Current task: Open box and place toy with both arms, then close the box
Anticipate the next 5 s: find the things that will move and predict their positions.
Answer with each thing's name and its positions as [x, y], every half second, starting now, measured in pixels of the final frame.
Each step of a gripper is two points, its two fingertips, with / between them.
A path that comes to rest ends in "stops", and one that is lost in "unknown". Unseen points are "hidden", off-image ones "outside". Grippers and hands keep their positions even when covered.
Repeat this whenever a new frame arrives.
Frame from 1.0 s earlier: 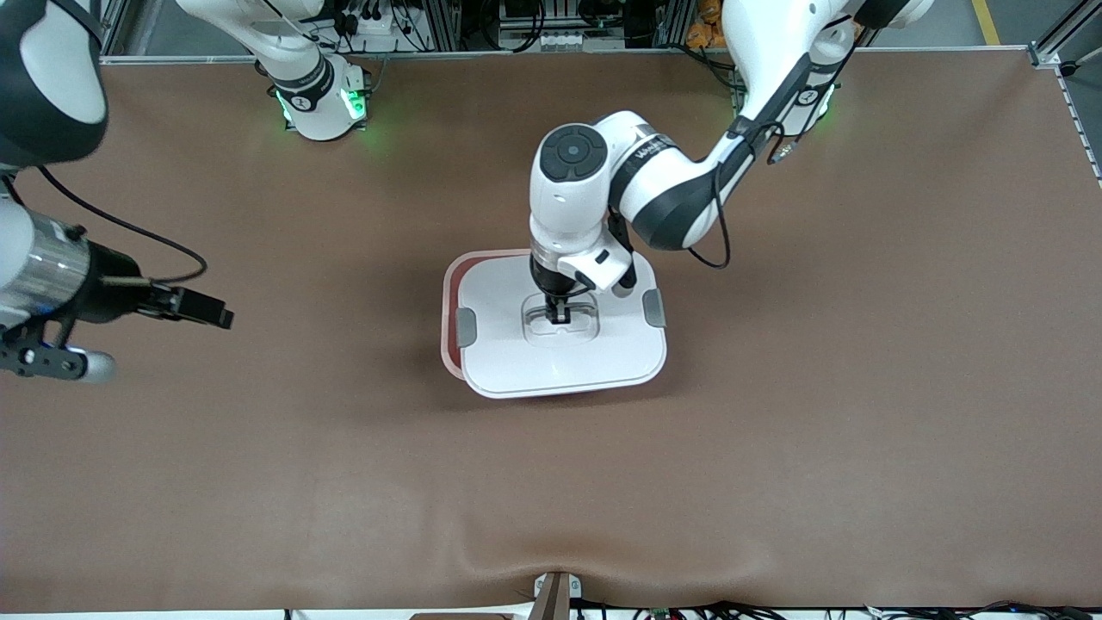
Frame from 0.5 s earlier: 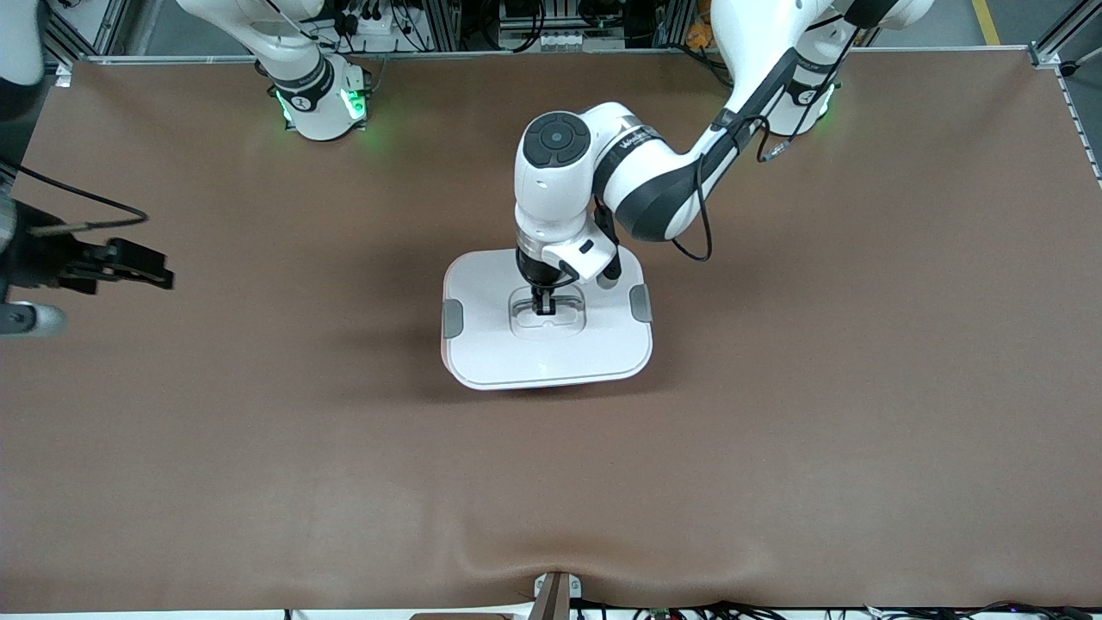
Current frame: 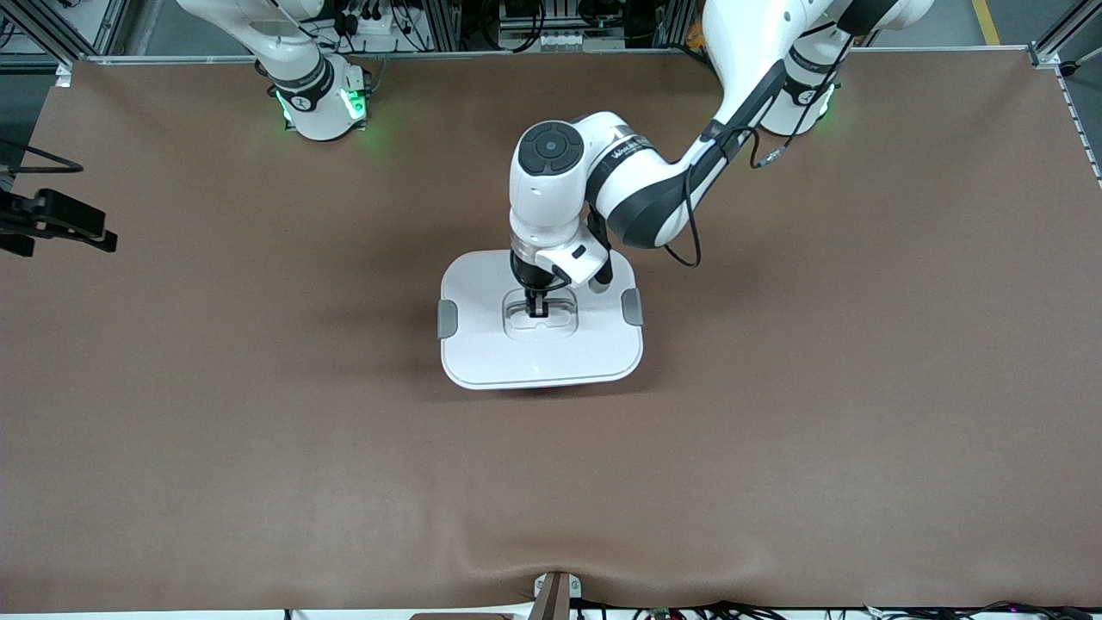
robot's left gripper: [533, 304]/[533, 300] [532, 305]/[532, 301] [527, 300]/[527, 296] [526, 298]/[526, 295] [529, 300]/[529, 297] [529, 298]/[529, 295] [530, 298]/[529, 295] [537, 313]/[536, 281] [557, 314]/[559, 265] [623, 319]/[633, 265] [710, 303]/[733, 247]
robot's right gripper: [32, 248]/[110, 244] outside/[72, 226] outside/[73, 208] outside/[60, 174] outside/[71, 145] outside/[83, 141] [8, 150]/[90, 143] [13, 158]/[95, 151] stops

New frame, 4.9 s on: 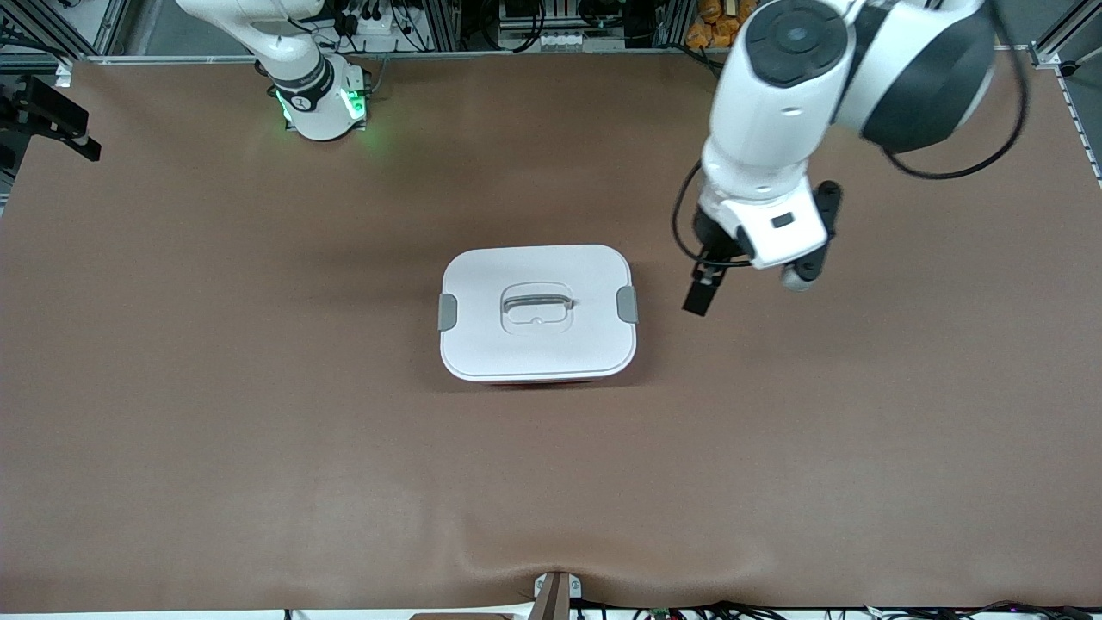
robot's left gripper: [700, 306]/[722, 249] [790, 291]/[825, 237] [858, 288]/[906, 240] [907, 280]/[971, 244] [926, 276]/[998, 250] [937, 251]/[1015, 229] [917, 215]/[994, 200] [907, 184]/[983, 176] [907, 182]/[984, 174] [905, 180]/[981, 172] [925, 187]/[1001, 177]
robot's right gripper: [16, 161]/[97, 154] [16, 161]/[97, 155] [26, 167]/[107, 159] [35, 176]/[114, 168] [33, 175]/[111, 169] [18, 172]/[96, 168] [3, 170]/[81, 167] outside/[71, 167] stops

